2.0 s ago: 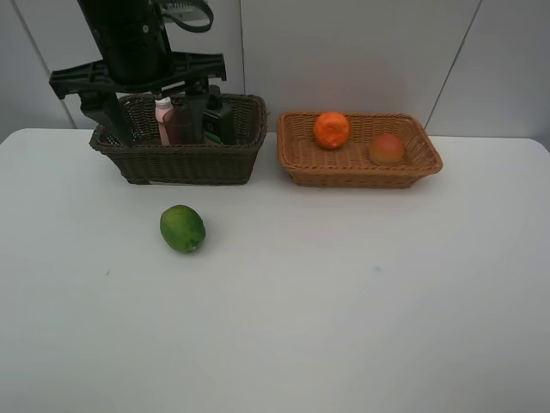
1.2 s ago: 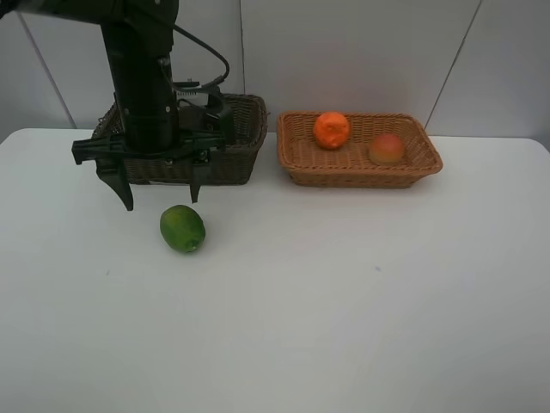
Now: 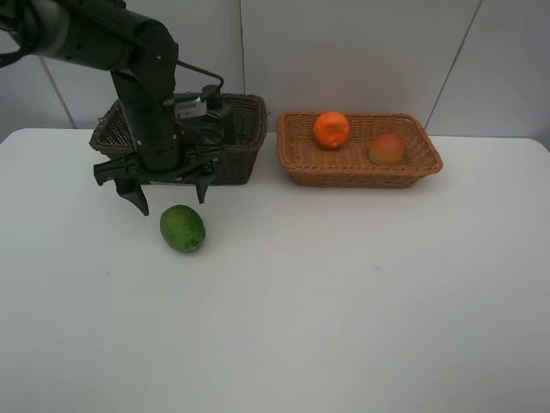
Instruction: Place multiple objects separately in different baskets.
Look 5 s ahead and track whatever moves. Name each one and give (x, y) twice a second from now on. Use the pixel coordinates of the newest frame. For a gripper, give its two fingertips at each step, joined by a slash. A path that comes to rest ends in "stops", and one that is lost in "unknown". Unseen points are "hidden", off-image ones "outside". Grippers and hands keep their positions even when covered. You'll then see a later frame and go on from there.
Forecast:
green lime: (182, 229) (182, 229) (182, 229) (182, 229) (182, 230) (182, 231) (187, 227) (199, 218) (214, 213) (233, 209) (273, 150)
black robot gripper: (146, 215)/(201, 203) (152, 229)/(206, 217) (156, 234)/(209, 223) (159, 240)/(211, 228) (160, 242)/(209, 232) (160, 245)/(206, 237) (165, 239)/(212, 234) (179, 222)/(225, 228) (198, 213)/(238, 226) (220, 205)/(253, 222) (265, 144)/(290, 161)

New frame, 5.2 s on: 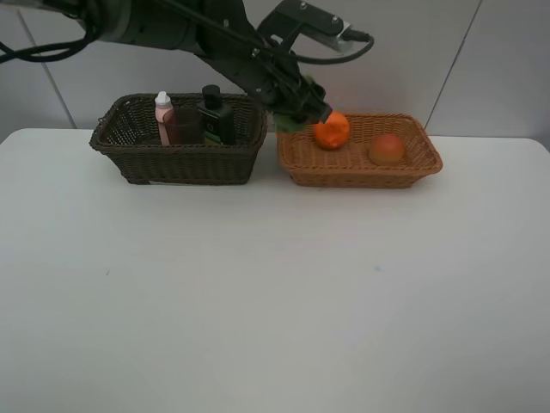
green lime: (293, 114) (317, 95) (330, 114) (326, 140) (321, 146) (317, 150) stops
black robot gripper: (288, 108)/(309, 123) (313, 92)/(332, 105) (329, 107)/(344, 126) (331, 109)/(345, 129) (333, 110)/(346, 130) (334, 110)/(346, 130) (331, 110)/(342, 129) (311, 92)/(324, 108) (264, 81)/(283, 100) outside outside

